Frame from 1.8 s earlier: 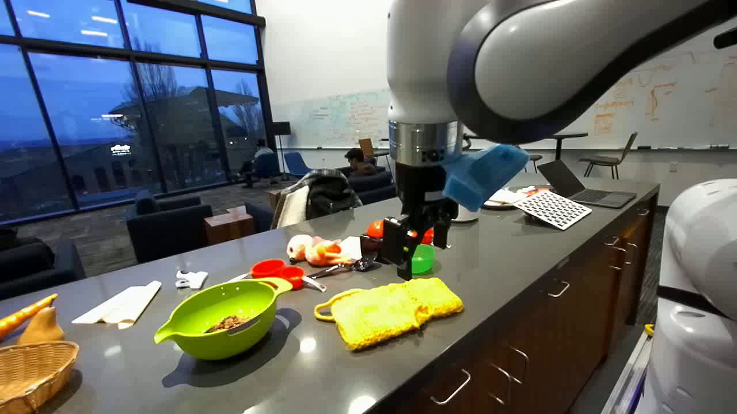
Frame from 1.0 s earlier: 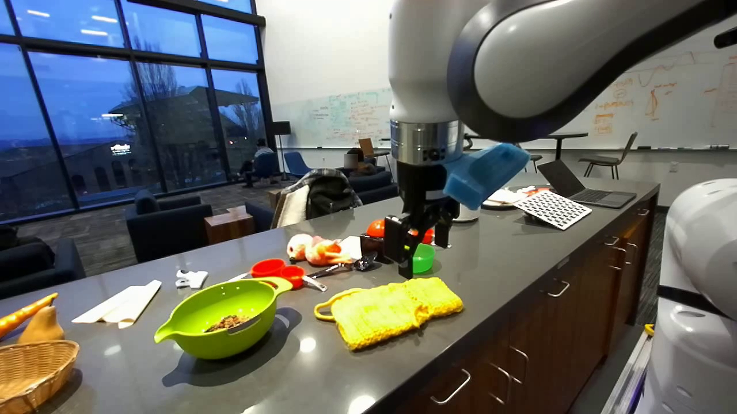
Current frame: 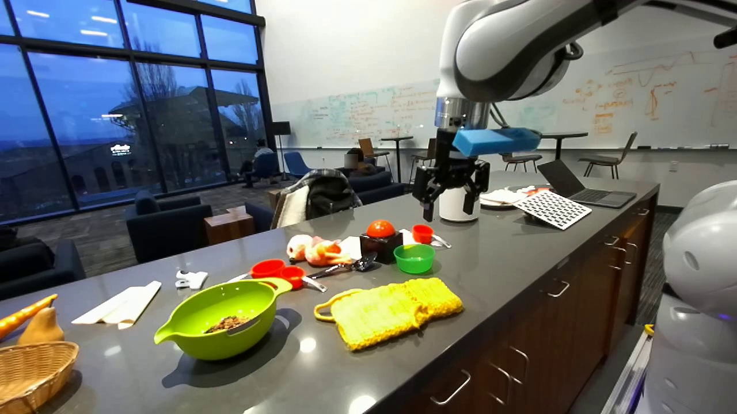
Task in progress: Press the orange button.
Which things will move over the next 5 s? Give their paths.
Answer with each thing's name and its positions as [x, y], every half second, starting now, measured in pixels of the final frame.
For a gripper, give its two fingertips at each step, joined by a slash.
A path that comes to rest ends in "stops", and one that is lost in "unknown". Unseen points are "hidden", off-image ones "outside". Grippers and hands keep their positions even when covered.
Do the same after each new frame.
gripper: [465, 215]/[428, 222] [465, 215]/[428, 222] [459, 223]/[425, 231] [430, 218]/[398, 224] [413, 214]/[382, 219] [412, 214]/[382, 219] [417, 221]/[387, 228] [408, 218]/[381, 226] [393, 214]/[367, 220] [383, 208]/[358, 214] [376, 205]/[358, 209]

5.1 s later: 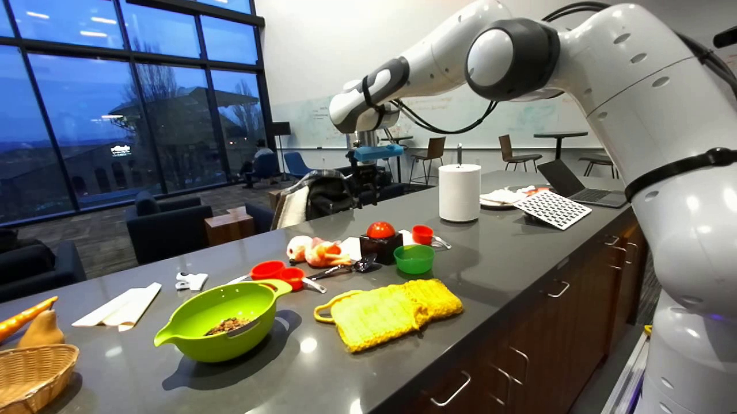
gripper: [374, 205]/[360, 208] [372, 203]/[372, 203] [376, 210]/[376, 210] [381, 219]/[380, 220] stops

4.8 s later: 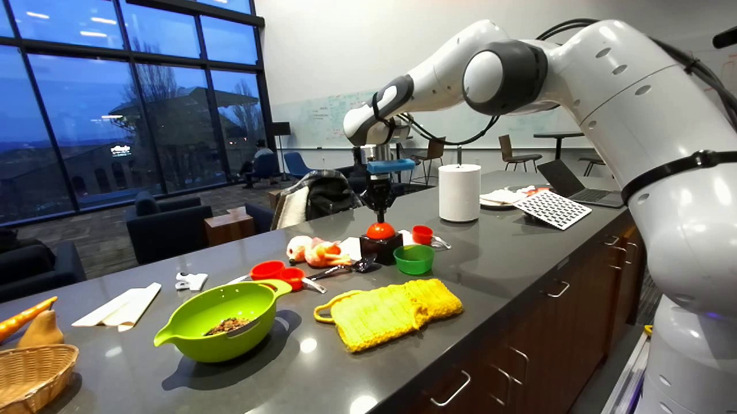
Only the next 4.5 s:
gripper: [381, 223]/[381, 223] [381, 222]/[381, 222] [381, 219]/[380, 219] [375, 201]/[374, 201] [368, 185]/[368, 185] [369, 180]/[364, 181] [376, 178]/[358, 179] [379, 172]/[354, 175] [381, 161]/[353, 163] [389, 159]/[359, 164]

